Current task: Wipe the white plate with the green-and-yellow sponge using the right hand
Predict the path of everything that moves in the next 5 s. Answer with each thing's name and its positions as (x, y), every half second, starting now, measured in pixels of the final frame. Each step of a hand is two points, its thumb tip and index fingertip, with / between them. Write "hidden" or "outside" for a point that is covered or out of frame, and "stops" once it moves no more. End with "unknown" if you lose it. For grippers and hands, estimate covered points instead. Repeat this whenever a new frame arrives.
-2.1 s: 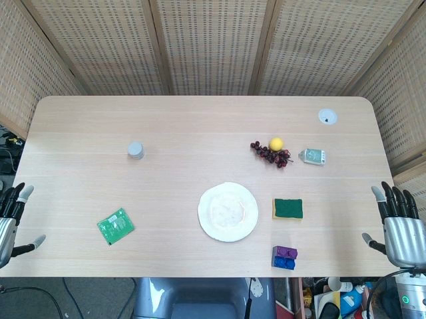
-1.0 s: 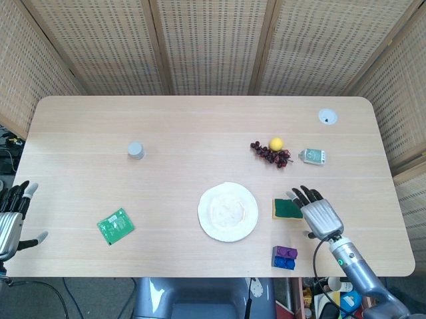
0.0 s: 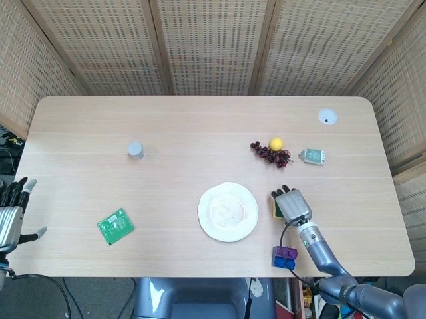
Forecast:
green-and-yellow sponge: (288, 209) (284, 210) (265, 207) (237, 207) (231, 209) (230, 209) (235, 208) (239, 207) (239, 207) (243, 213) (242, 214)
white plate: (228, 212) (228, 212) (228, 212) (228, 212) (228, 212) (229, 211) (232, 210) (236, 209) stops
right robot hand: (286, 220)/(272, 195) (282, 219)/(270, 197) (263, 217)/(252, 196) (232, 218)/(222, 198) (228, 218)/(217, 200) (228, 219)/(216, 202) (233, 218)/(221, 201) (238, 217)/(225, 201) (237, 218)/(225, 201) (241, 224)/(229, 207) (241, 224)/(229, 208)

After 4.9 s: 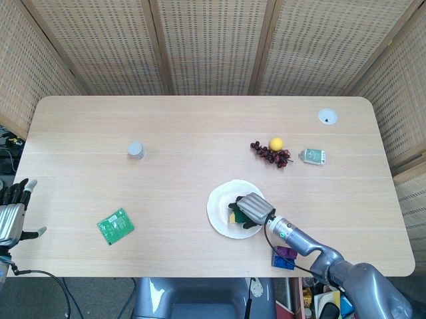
green-and-yellow sponge: (243, 215) (240, 207) (243, 204) (246, 203) (251, 196) (247, 197) (243, 199) (242, 203) (246, 210) (246, 213) (250, 193)
white plate: (236, 209) (234, 207) (237, 207) (238, 207) (235, 204) (231, 203) (231, 203) (231, 203) (231, 203) (233, 203) (230, 201)
right robot hand: (242, 226)/(230, 209) (238, 218)/(226, 201) (241, 215)/(231, 197) (244, 213)/(235, 196) (248, 206)/(239, 189) (243, 208)/(234, 190) (238, 210)/(229, 192) (239, 213)/(230, 196) (242, 220)/(232, 203) (244, 223)/(234, 206) (246, 203)/(236, 186)

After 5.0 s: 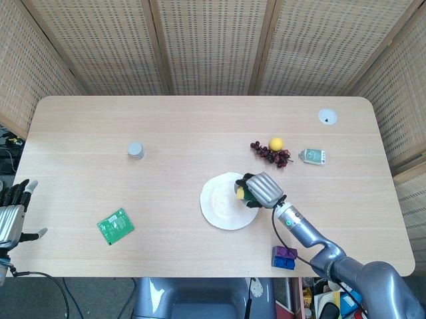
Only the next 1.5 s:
green-and-yellow sponge: (250, 193) (274, 191) (272, 197) (272, 194)
left robot hand: (47, 229)/(37, 181) (48, 230)/(38, 182) (48, 233)/(38, 185) (46, 238)/(35, 189)
right robot hand: (246, 203)/(236, 186) (274, 203)/(262, 181) (298, 219)/(281, 179) (332, 233)/(330, 186)

